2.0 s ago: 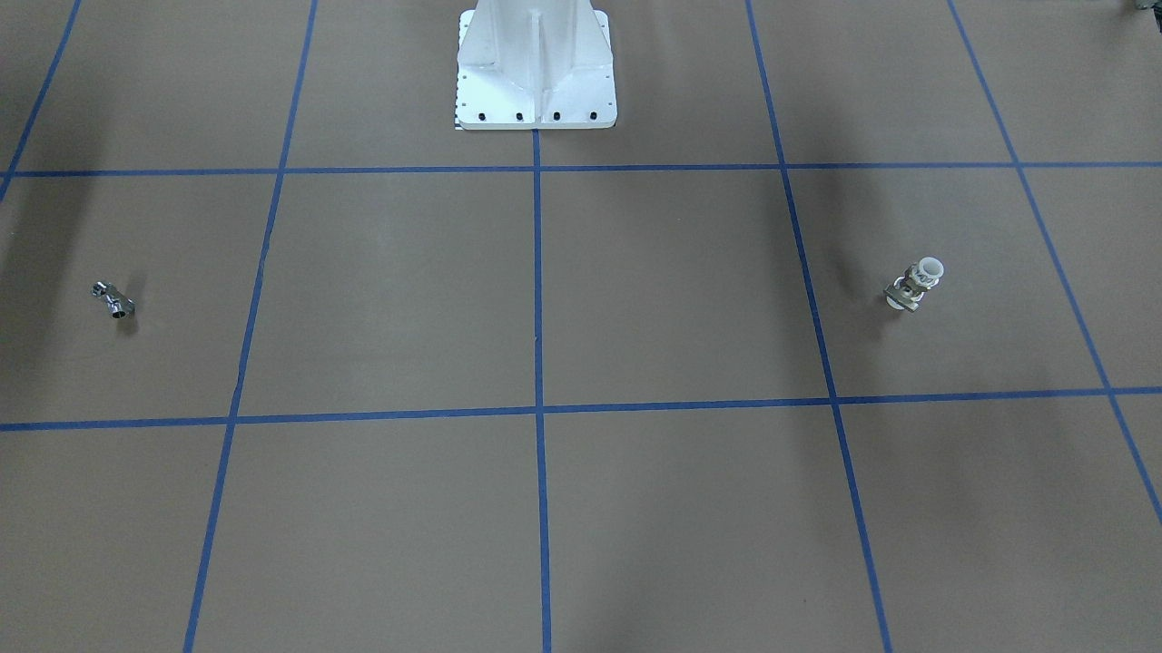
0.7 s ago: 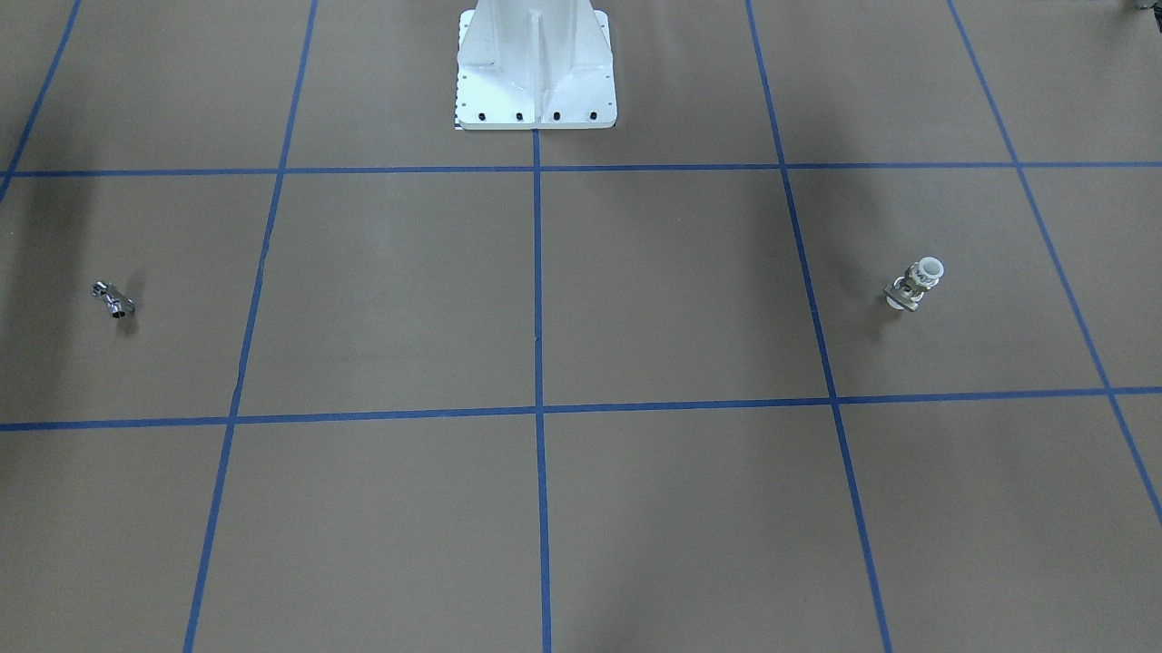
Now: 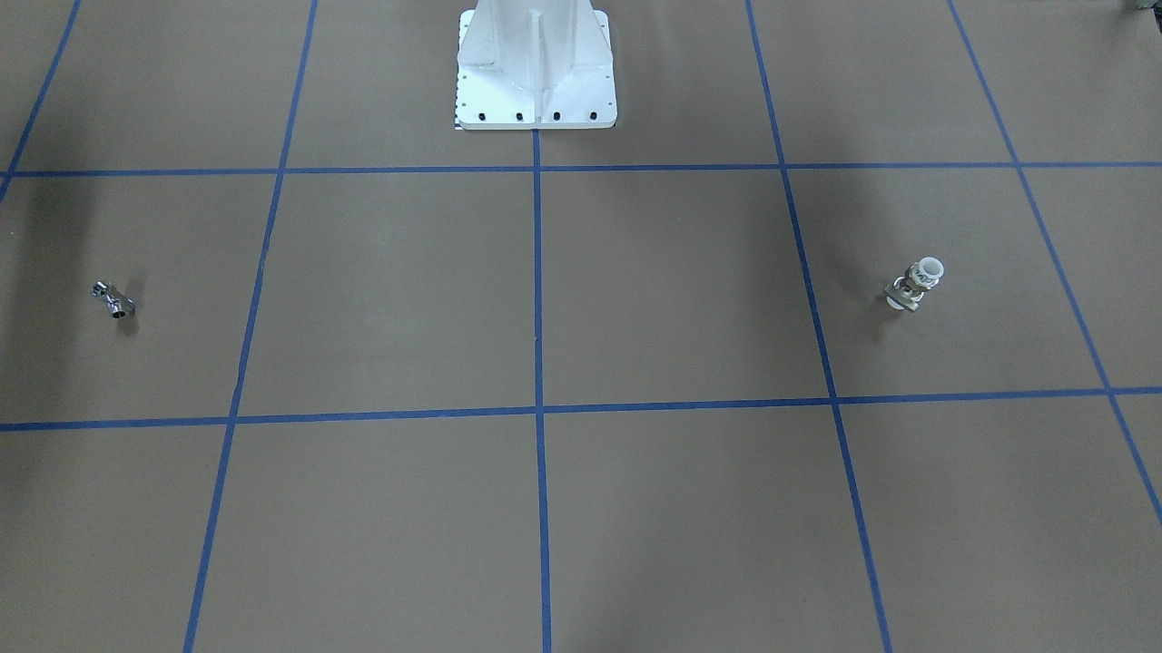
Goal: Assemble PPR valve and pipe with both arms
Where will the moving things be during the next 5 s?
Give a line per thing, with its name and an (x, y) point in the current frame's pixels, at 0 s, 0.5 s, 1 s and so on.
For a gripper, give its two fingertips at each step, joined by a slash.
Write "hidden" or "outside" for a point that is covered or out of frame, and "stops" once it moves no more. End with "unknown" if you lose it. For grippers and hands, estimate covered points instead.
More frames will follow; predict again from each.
white PPR valve: (915, 283) (915, 283) (915, 283) (915, 283) (915, 283) (915, 283) (907, 283) (899, 283) (879, 286) (793, 308) (701, 306)
robot's left gripper: outside (1104, 290)/(1040, 264) (981, 310)/(918, 283) (955, 296)/(896, 268) (958, 290)/(901, 263) (953, 299)/(898, 273) (940, 299)/(901, 281) (931, 291)/(902, 278) (893, 295)/(864, 286) (809, 309)/(777, 308) (702, 285)/(670, 291)

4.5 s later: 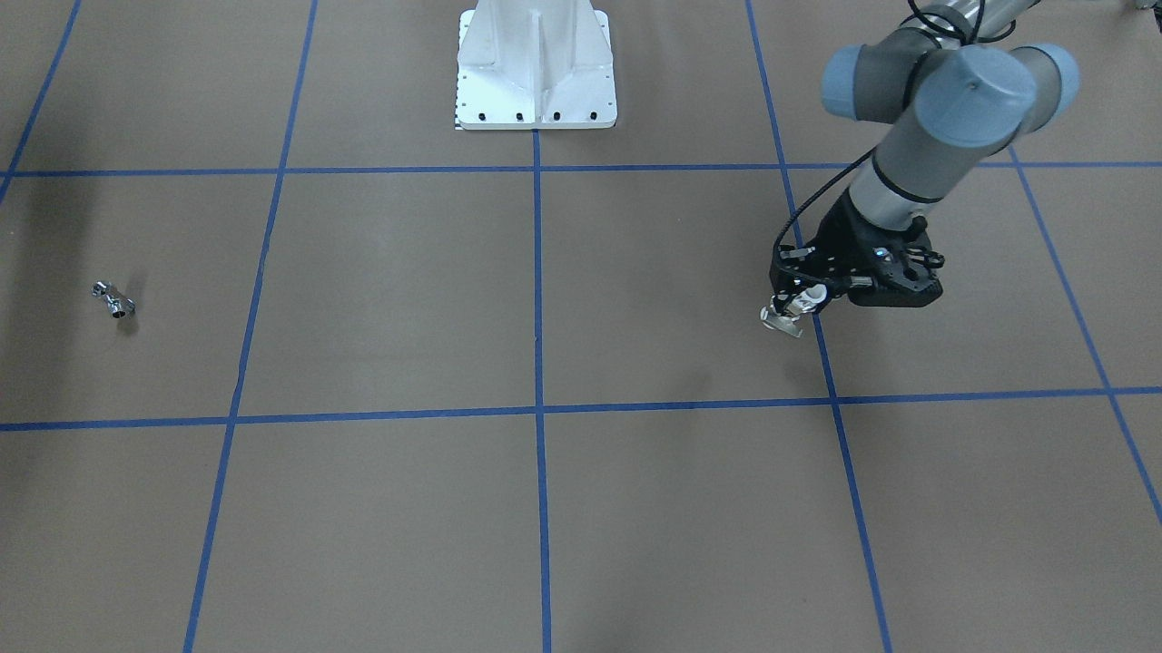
white PPR valve: (795, 308) (703, 306) (611, 303) (537, 301) (537, 298) stops
robot's left gripper: (812, 309)/(780, 308) (705, 286)/(672, 292) (601, 293)/(570, 303) (554, 294)/(524, 305) (553, 288)/(524, 299) (557, 289)/(528, 299) (557, 288)/(523, 300) (560, 283)/(517, 297) (585, 241)/(518, 251) (741, 207)/(666, 204) (1001, 221)/(916, 202)

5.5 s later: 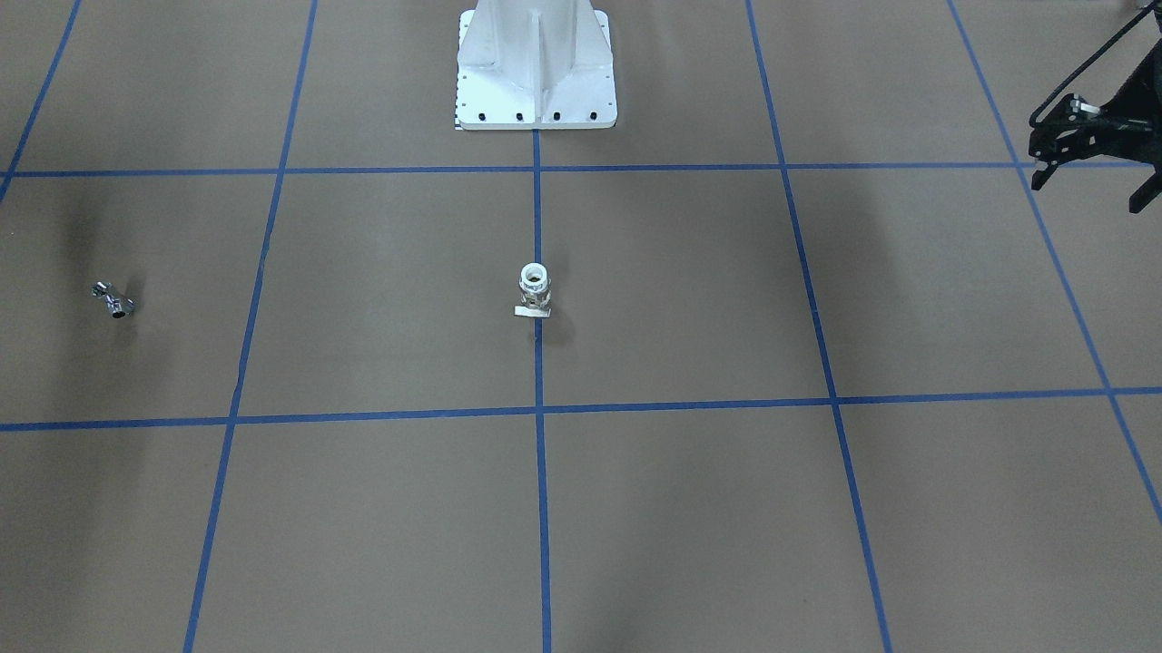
chrome pipe fitting: (114, 299) (114, 299) (114, 299) (114, 299) (114, 299) (114, 299) (119, 299) (125, 299) (143, 298) (227, 291) (322, 278)
robot's left gripper: (1128, 209)/(1038, 188) outside/(1081, 196) outside/(1084, 200) outside/(1084, 200) outside/(1084, 200) outside/(1084, 200) outside/(1084, 201) outside/(1084, 201) outside/(1085, 199) outside/(1117, 198) outside
robot's right gripper: outside (79, 272)/(0, 298) (117, 272)/(45, 299) (122, 277)/(51, 303) (142, 287)/(75, 312) (137, 286)/(78, 307) (131, 290)/(88, 305) (128, 293)/(107, 301) (149, 298)/(127, 306) (234, 309)/(210, 316) (346, 255)/(320, 259)

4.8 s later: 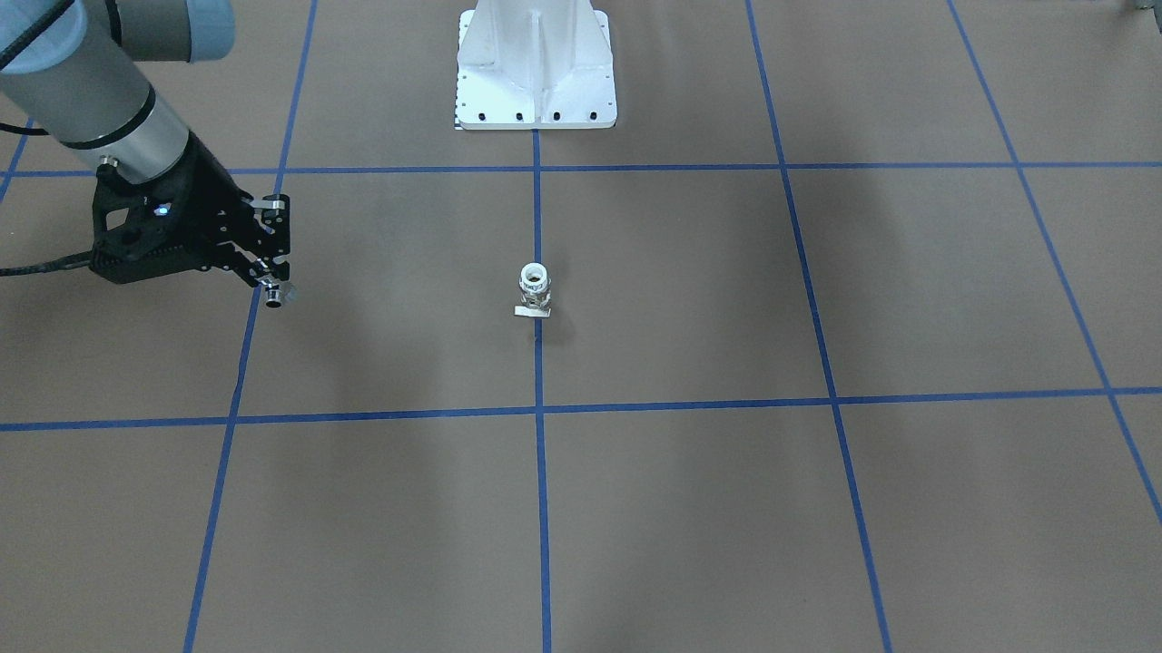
chrome pipe fitting: (272, 287) (379, 269) (486, 251) (517, 251) (523, 256) (530, 261) stops
robot's right gripper: (288, 277)/(263, 283) (420, 237)/(395, 239) (513, 238)/(490, 236) (542, 254)/(519, 252) (543, 258)/(521, 255) (546, 258)/(525, 255) (545, 261)/(523, 259) stops

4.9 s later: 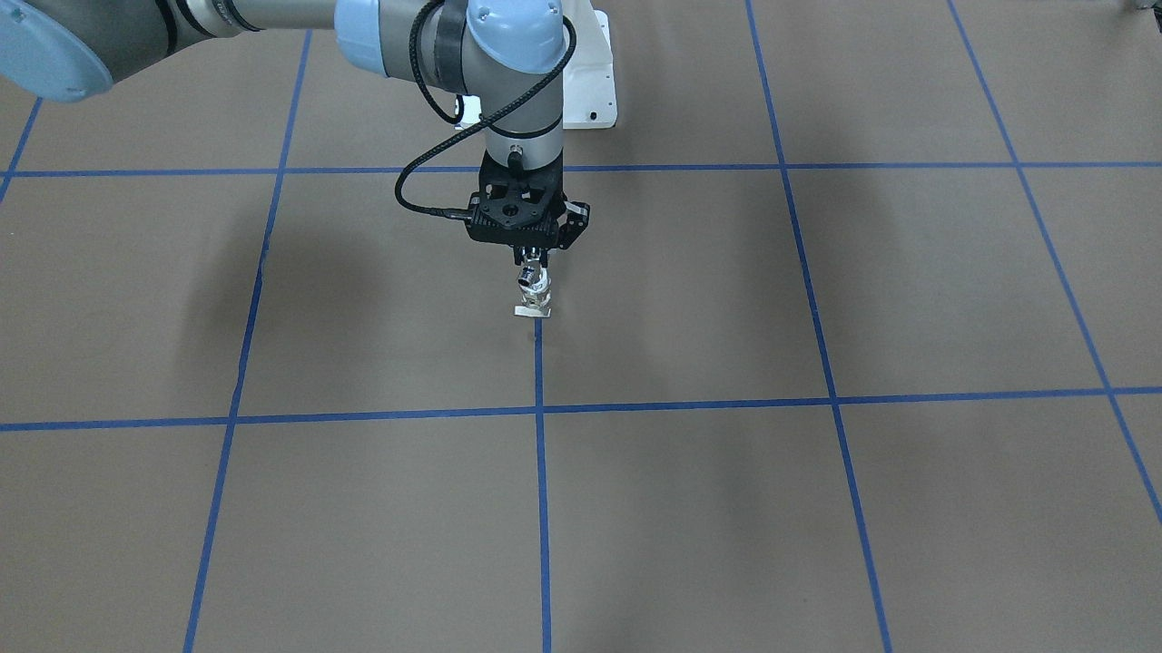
robot's right gripper: (545, 267)/(523, 264) (545, 267)/(524, 265) (546, 267)/(524, 264) (545, 267)/(523, 264) (547, 264)/(526, 261) (547, 262)/(525, 260) (547, 263)/(526, 261) (546, 264)/(525, 262) (546, 265)/(523, 263) (560, 265)/(508, 260) (561, 267)/(489, 261)

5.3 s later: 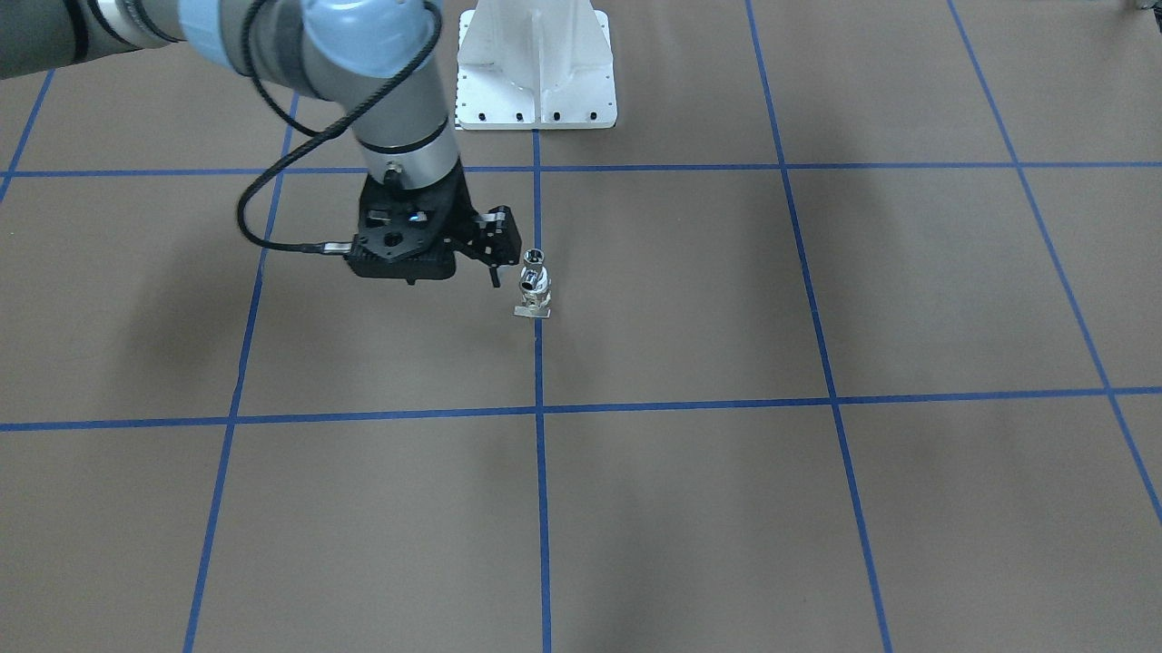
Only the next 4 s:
robot's right gripper: (498, 284)/(420, 282) (292, 322)/(204, 330) (68, 327)/outside outside outside outside stops

